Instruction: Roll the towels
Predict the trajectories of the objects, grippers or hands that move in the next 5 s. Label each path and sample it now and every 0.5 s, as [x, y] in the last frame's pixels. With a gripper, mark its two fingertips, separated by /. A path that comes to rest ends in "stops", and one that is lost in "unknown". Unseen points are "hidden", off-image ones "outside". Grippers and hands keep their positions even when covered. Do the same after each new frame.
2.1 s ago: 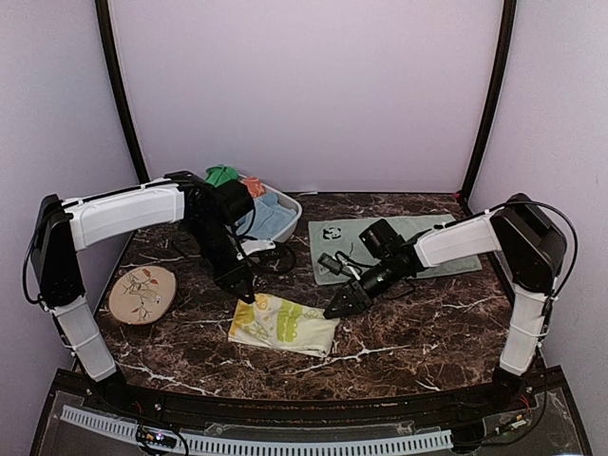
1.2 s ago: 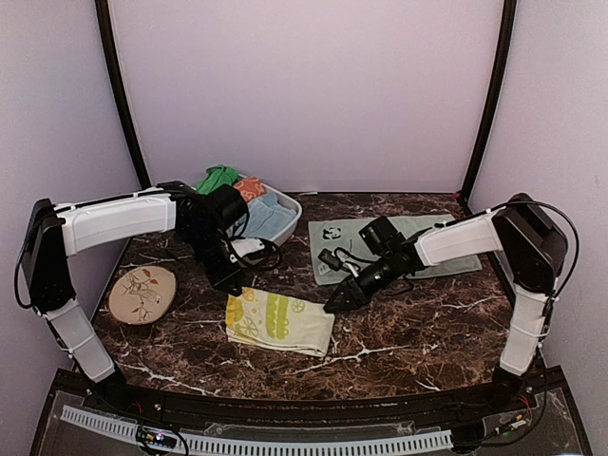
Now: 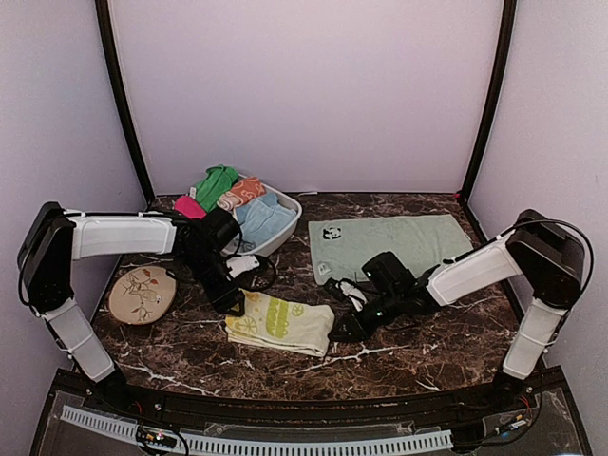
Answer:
yellow-green patterned towel: [279, 323] [278, 324] [279, 329] [284, 339] [284, 332] [283, 324] [281, 322] [284, 321] [289, 319] stops
robot's left gripper: [233, 296]/[243, 314] [233, 305]/[241, 322] [234, 296]/[242, 317] [249, 315]/[252, 333] [254, 297]/[257, 316] [261, 257]/[264, 292] [239, 231]/[251, 268] [236, 285]/[242, 312] [254, 271]/[259, 298] [255, 242]/[265, 278] [242, 279]/[246, 310]
robot's right gripper: [329, 339]/[333, 335] [329, 315]/[335, 310] [313, 325]/[318, 323] [320, 351]/[326, 348] [310, 368]/[316, 361] [295, 373]/[301, 365] [302, 349]/[315, 322] [336, 304]/[367, 271] [321, 350]/[338, 324] [313, 367]/[326, 333] [303, 369]/[304, 342]

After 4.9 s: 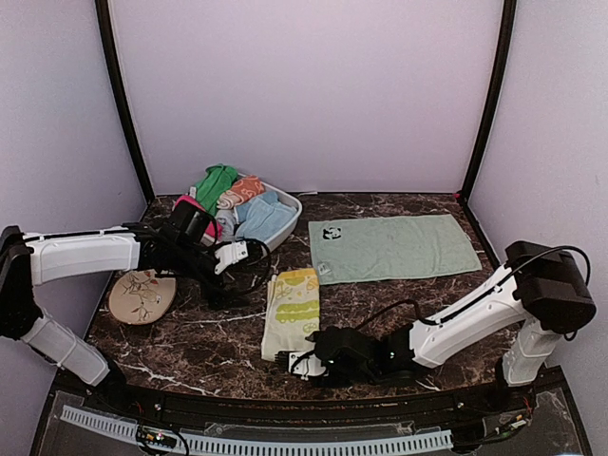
yellow-green patterned towel: [292, 315] [292, 315] [289, 307] [289, 307] [289, 307] [290, 306] stops
robot's left gripper: [243, 270]/[249, 303] [245, 298]/[243, 324] [251, 310]/[246, 331] [272, 322]/[267, 345] [277, 327]/[272, 348] [274, 331]/[274, 332] [273, 336]/[273, 337] [276, 337]/[276, 338] [276, 333]/[276, 333] [276, 332]/[276, 333] [242, 309]/[245, 321]
robot's right gripper: [306, 370]/[307, 341] [302, 356]/[302, 354] [296, 345]/[296, 345] [295, 344]/[296, 344] [296, 343]/[297, 343] [299, 340]/[305, 339] [329, 297]/[360, 278] [313, 374]/[323, 329] [292, 362]/[291, 338] [288, 342]/[288, 337] [288, 341]/[288, 339]

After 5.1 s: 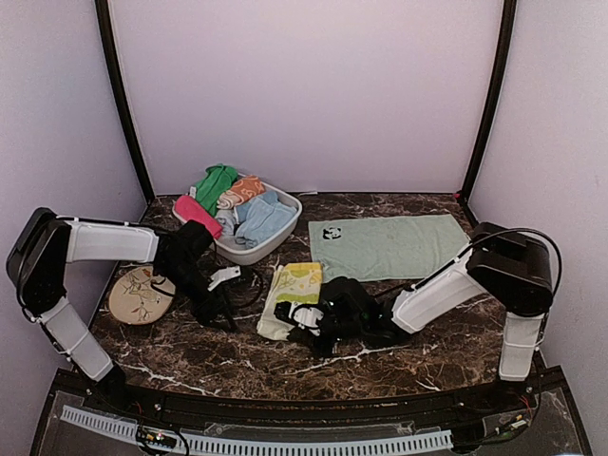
yellow-green patterned towel: [291, 302] [294, 301] [296, 302] [293, 303] [287, 308] [284, 313] [284, 313] [284, 313] [287, 305] [291, 305] [293, 308]
robot's left gripper: [233, 313]/[235, 329] [271, 311]/[264, 336] [282, 322]/[279, 336] [278, 325]/[278, 326] [269, 342]/[269, 343] [269, 342]/[269, 342] [269, 341]/[269, 341] [269, 340]/[270, 341] [254, 305]/[255, 312] [245, 298]/[244, 311] [276, 326]/[271, 342]
robot's right gripper: [289, 339]/[289, 338] [295, 333]/[295, 333] [293, 333]/[294, 333] [296, 319]/[310, 319] [359, 258]/[384, 255] [322, 344]/[335, 310] [291, 361]/[288, 337] [285, 349]/[283, 331] [288, 339]/[289, 334] stops

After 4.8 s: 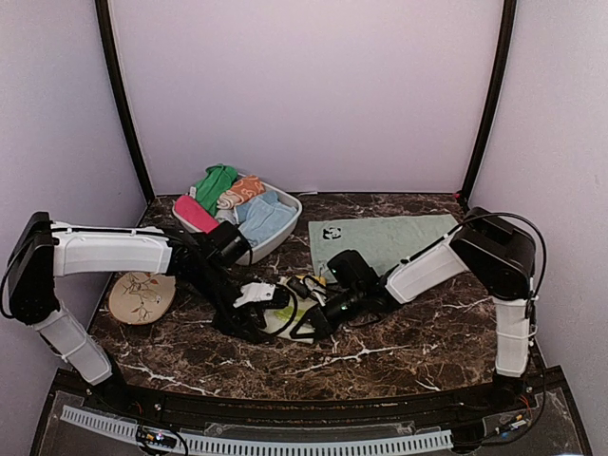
yellow-green patterned towel: [292, 308] [294, 309] [294, 309] [293, 308] [291, 306] [285, 317] [284, 318] [284, 318] [283, 317] [287, 312] [285, 312]
robot's left gripper: [264, 326]/[259, 341] [279, 325]/[274, 341] [281, 318]/[275, 336] [281, 321]/[278, 331] [276, 325]/[276, 328] [273, 340]/[272, 341] [272, 340]/[272, 341] [271, 341]/[271, 342] [271, 340]/[270, 343] [234, 302]/[234, 314] [252, 314]/[248, 331]
robot's right gripper: [292, 338]/[293, 337] [291, 337]/[292, 337] [292, 336]/[293, 336] [294, 336]/[295, 336] [314, 311]/[321, 305] [315, 365]/[321, 342] [289, 368]/[286, 350] [284, 351]/[283, 336] [283, 347]/[283, 338] [287, 336]/[288, 332] [284, 328]/[285, 327]

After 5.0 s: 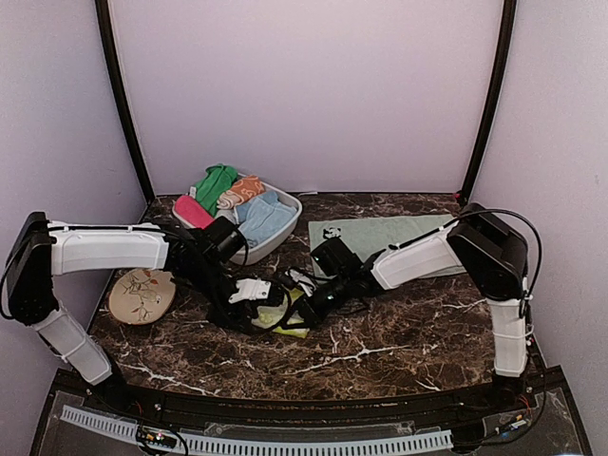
yellow-green patterned towel: [285, 313] [287, 314] [290, 315] [282, 324] [282, 326] [281, 326] [281, 325] [280, 319] [283, 313] stops
robot's left gripper: [256, 316]/[251, 332] [277, 312]/[273, 327] [279, 320]/[279, 324] [268, 333]/[268, 335] [271, 338]/[270, 339] [270, 337]/[270, 338] [270, 336]/[270, 337] [269, 326]/[269, 332] [237, 289]/[239, 302] [266, 310]/[263, 325] [278, 307]/[276, 318]
robot's right gripper: [283, 328]/[285, 327] [285, 330]/[286, 329] [294, 325]/[300, 326] [320, 295]/[341, 284] [344, 311]/[374, 280] [300, 366]/[303, 331] [281, 354]/[279, 330] [279, 342]/[280, 334] [286, 335]/[288, 329] [283, 323]/[286, 321] [285, 321]/[287, 321]

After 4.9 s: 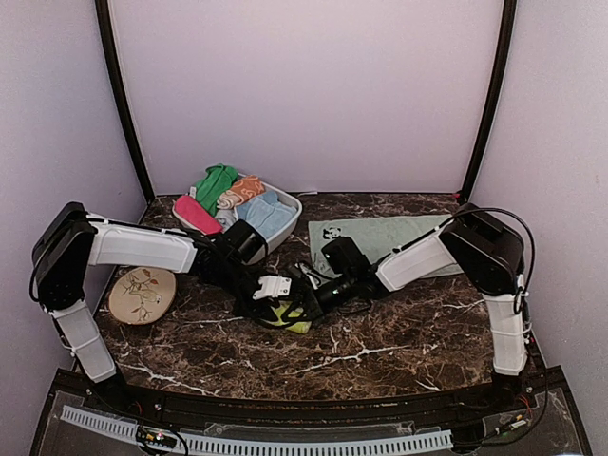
robot's left gripper: [277, 306]/[275, 320] [282, 312]/[281, 315] [284, 318]/[283, 320] [288, 325]/[287, 327] [286, 317]/[285, 323] [255, 296]/[254, 306] [264, 305]/[260, 323] [289, 293]/[284, 313] [292, 291]/[287, 311] [288, 292]/[286, 301] [283, 277]/[279, 305]
robot's right gripper: [285, 322]/[287, 321] [295, 321]/[302, 319] [309, 335]/[321, 312] [297, 358]/[297, 332] [293, 337]/[296, 319] [290, 322]/[294, 314] [289, 311]/[292, 308] [294, 308]/[297, 308] [295, 305]/[298, 307] [293, 300]/[296, 303] [282, 298]/[285, 301]

